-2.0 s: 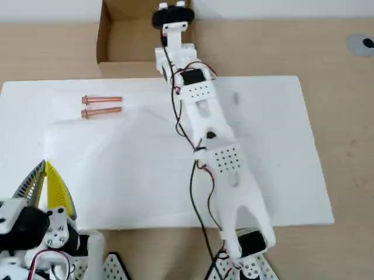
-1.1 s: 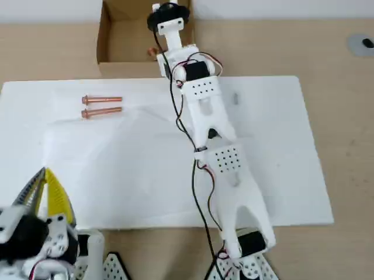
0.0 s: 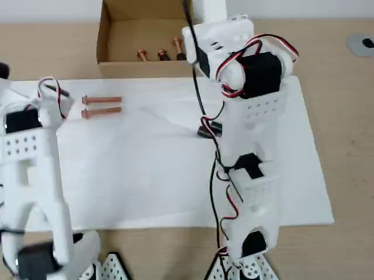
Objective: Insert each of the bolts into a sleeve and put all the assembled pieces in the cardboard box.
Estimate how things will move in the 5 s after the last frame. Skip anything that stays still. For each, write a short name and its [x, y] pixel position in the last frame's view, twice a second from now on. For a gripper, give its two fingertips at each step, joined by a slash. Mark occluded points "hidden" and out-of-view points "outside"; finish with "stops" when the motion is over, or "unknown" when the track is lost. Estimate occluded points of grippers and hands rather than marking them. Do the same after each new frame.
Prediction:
copper bolt: [102, 100] [102, 100] [102, 100] [102, 100] [102, 100] [102, 100] [101, 97] [99, 89] [88, 85] [82, 94] [77, 106]
left gripper: [57, 103]/[63, 105] [62, 100]/[67, 108] [73, 96]/[78, 106] [83, 94]/[88, 105] [90, 94]/[93, 105] [95, 95]/[96, 105] [96, 93]/[95, 100] [93, 83]/[92, 88] [79, 77]/[84, 75] [73, 87]/[80, 83] [69, 101]/[78, 96]
right gripper: [210, 51]/[229, 50] [206, 63]/[226, 61] [214, 68]/[232, 66] [220, 71]/[237, 69] [220, 71]/[237, 69] [220, 71]/[237, 69] [220, 71]/[237, 69] [219, 73]/[237, 71] [218, 86]/[235, 81] [217, 103]/[233, 95] [217, 122]/[231, 110]

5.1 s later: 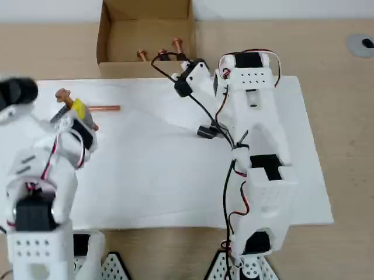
copper bolt: [77, 108] [75, 119] [76, 122] [76, 123] [76, 122] [68, 117] [49, 120] [40, 133] [43, 130] [56, 127] [76, 125]
black sleeve: [219, 128] [219, 129] [221, 127] hidden hidden hidden hidden hidden [157, 110] [152, 117] [142, 130]
left gripper: [68, 103]/[77, 99] [66, 114]/[76, 108] [67, 117]/[77, 111] [68, 118]/[78, 112] [68, 117]/[78, 111] [59, 112]/[70, 106] [39, 116]/[52, 108] [29, 130]/[43, 122] [32, 127]/[45, 119] [46, 123]/[59, 117] [67, 119]/[81, 115]
right gripper: [217, 126]/[230, 113] [217, 132]/[227, 119] [219, 132]/[226, 121] [220, 123]/[227, 113] [220, 109]/[228, 101] [213, 97]/[222, 89] [189, 82]/[199, 74] [165, 79]/[177, 73] [156, 106]/[168, 101] [147, 124]/[159, 118] [136, 136]/[149, 127]

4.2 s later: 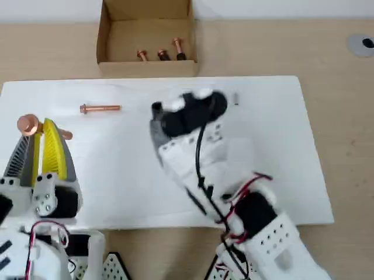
copper bolt: [44, 129] [64, 126] [84, 123] [102, 121] [116, 126] [118, 127] [119, 126] [119, 125] [122, 125] [121, 131] [129, 132]
black sleeve: [157, 110] [148, 122] [138, 135] [131, 145] [132, 145] [133, 145] [133, 146] [133, 146] [133, 146] [133, 146] [139, 142]
left gripper: [33, 126]/[46, 118] [54, 122]/[68, 116] [75, 118]/[90, 114] [94, 115]/[109, 112] [107, 118]/[122, 116] [108, 118]/[123, 115] [109, 116]/[123, 113] [110, 114]/[124, 111] [113, 113]/[127, 111] [113, 121]/[126, 119] [108, 128]/[125, 127]
right gripper: [153, 117]/[164, 112] [142, 129]/[155, 121] [132, 140]/[145, 131] [124, 150]/[138, 138] [125, 150]/[138, 138] [126, 150]/[138, 139] [126, 151]/[138, 139] [126, 152]/[138, 139] [127, 151]/[139, 139] [127, 151]/[139, 139] [131, 145]/[144, 134]

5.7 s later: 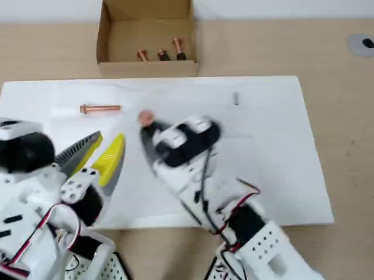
copper bolt: [150, 127] [170, 57] hidden hidden hidden hidden [163, 54] stops
black sleeve: [153, 131] [172, 63] hidden hidden hidden hidden hidden hidden hidden hidden hidden
left gripper: [100, 132]/[123, 134] [79, 125]/[84, 125] [50, 133]/[54, 133] [44, 136]/[48, 136] [47, 137]/[51, 137] [55, 122]/[61, 123] [67, 106]/[69, 114] [80, 106]/[75, 123] [86, 107]/[80, 123] [88, 108]/[83, 121] [89, 106]/[83, 117]
right gripper: [142, 129]/[156, 121] [160, 63]/[174, 58] [160, 24]/[171, 21] [160, 32]/[171, 30] [162, 43]/[173, 40] [164, 48]/[178, 45] [168, 49]/[185, 46] [171, 50]/[188, 47] [168, 52]/[185, 48] [162, 54]/[179, 50] [162, 54]/[179, 50]

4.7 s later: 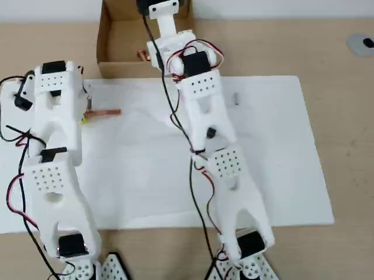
copper bolt: [101, 113] [101, 108] [99, 117] [100, 137] [104, 139] [104, 139] [106, 139] [88, 119] [66, 102] [56, 106] [42, 124]
left gripper: [89, 109]/[84, 121] [88, 104]/[82, 115] [86, 110]/[86, 114] [86, 123]/[97, 118] [92, 124]/[101, 121] [101, 127]/[96, 134] [105, 128]/[97, 137] [86, 108]/[79, 114] [63, 89]/[57, 93] [47, 84]/[52, 80] [30, 114]/[41, 107]
right gripper: [162, 54]/[179, 50] [162, 54]/[179, 50] [163, 54]/[180, 50] [164, 56]/[180, 52] [164, 58]/[181, 54] [164, 58]/[181, 54] [164, 58]/[181, 54] [164, 58]/[181, 54] [166, 59]/[183, 55] [180, 74]/[196, 67] [190, 112]/[204, 100]

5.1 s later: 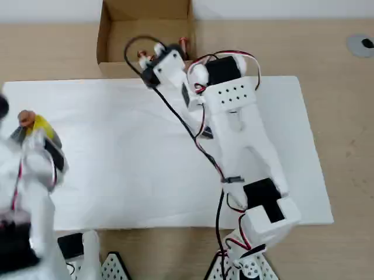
copper bolt: [39, 128] [37, 139] [39, 145] [41, 148] [41, 148] [41, 148] [39, 148] [39, 148] [39, 148] [39, 148] [33, 141]
black sleeve: [206, 131] [206, 131] hidden hidden hidden hidden hidden hidden hidden hidden [136, 137]
left gripper: [26, 121]/[38, 115] [24, 134]/[35, 127] [25, 141]/[37, 134] [27, 143]/[39, 136] [27, 143]/[39, 136] [27, 143]/[39, 136] [24, 144]/[36, 136] [24, 144]/[36, 136] [24, 144]/[36, 136] [24, 144]/[36, 136] [17, 138]/[30, 128]
right gripper: [192, 121]/[206, 107] [200, 133]/[211, 117] [204, 138]/[213, 121] [204, 138]/[212, 123] [205, 135]/[211, 123] [207, 131]/[213, 120] [210, 113]/[218, 104] [200, 103]/[210, 94] [199, 111]/[210, 100] [177, 121]/[189, 110] [130, 144]/[143, 129]

